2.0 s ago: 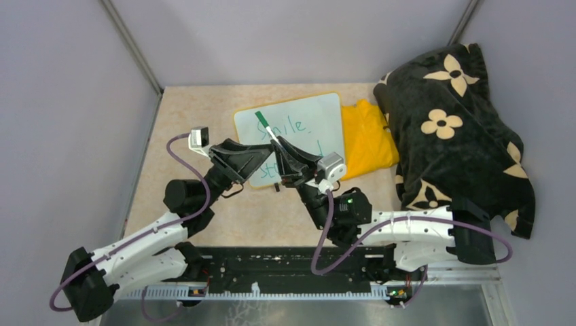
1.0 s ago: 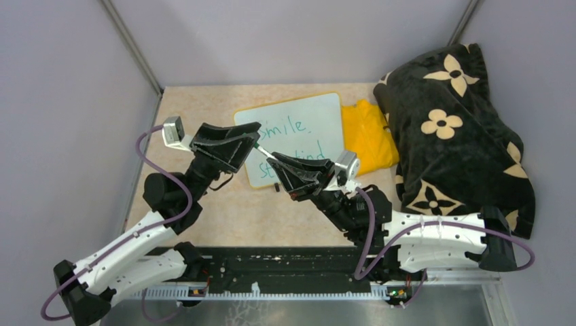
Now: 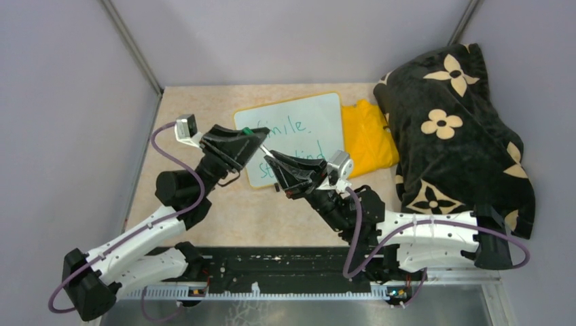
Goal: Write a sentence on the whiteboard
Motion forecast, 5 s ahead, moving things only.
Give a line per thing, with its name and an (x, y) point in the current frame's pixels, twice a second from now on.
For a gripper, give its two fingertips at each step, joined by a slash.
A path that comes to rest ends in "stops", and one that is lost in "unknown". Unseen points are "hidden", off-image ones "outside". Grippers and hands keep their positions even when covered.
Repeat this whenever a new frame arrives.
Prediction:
white marker with green cap: (267, 152) (265, 154) (265, 153) (267, 152) (266, 153) (266, 156) (272, 173) (274, 180) (274, 180) (275, 181) hidden
robot's left gripper: (268, 129)/(266, 134) (266, 140)/(264, 147) (267, 140)/(265, 147) (262, 138)/(261, 142) (262, 141)/(262, 141) (262, 143)/(262, 143) (273, 164)/(273, 164) (275, 171)/(275, 171) (274, 171)/(274, 171) (263, 158)/(273, 176) (222, 137)/(250, 145)
robot's right gripper: (268, 153)/(270, 151) (266, 155)/(268, 153) (266, 155)/(268, 153) (269, 154)/(271, 152) (267, 160)/(273, 154) (282, 174)/(293, 161) (270, 189)/(279, 177) (269, 183)/(275, 175) (270, 182)/(271, 180) (274, 182)/(275, 181) (289, 189)/(290, 188)

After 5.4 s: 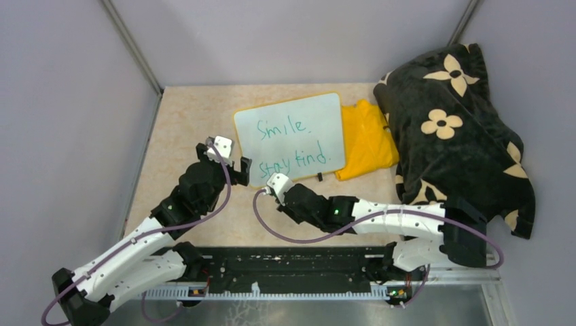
white marker with green cap: hidden (290, 203) (292, 206) (295, 209) stops
robot's left gripper: (223, 151)/(250, 160) (222, 152)/(249, 160) (223, 152)/(250, 161) (225, 152)/(252, 161) (225, 152)/(252, 161) (225, 152)/(252, 161) (225, 152)/(252, 161) (225, 152)/(252, 161) (226, 153)/(252, 162) (226, 153)/(252, 162) (233, 158)/(259, 164)
robot's right gripper: (287, 204)/(288, 203) (292, 205)/(293, 204) (295, 209)/(295, 209) (296, 209)/(297, 208) (298, 212)/(298, 211) (298, 213)/(299, 212) (297, 214)/(299, 211) (296, 214)/(299, 211) (295, 215)/(299, 210) (292, 216)/(300, 207) (292, 202)/(303, 192)

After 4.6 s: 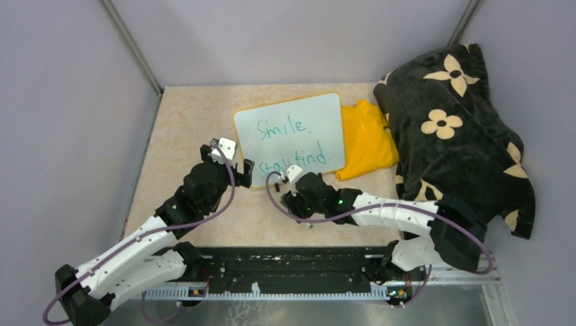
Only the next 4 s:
robot's left gripper: (226, 153)/(253, 162) (236, 160)/(261, 164) (244, 168)/(267, 160) (237, 143)/(264, 141) (188, 94)/(222, 94) (182, 90)/(217, 89) (188, 98)/(221, 97) (203, 101)/(235, 102) (160, 43)/(196, 43)
robot's right gripper: (289, 211)/(299, 201) (294, 195)/(308, 185) (306, 167)/(334, 163) (318, 111)/(353, 112) (358, 84)/(397, 87) (354, 111)/(392, 110) (332, 107)/(368, 102) (322, 103)/(356, 102) (356, 75)/(393, 78)

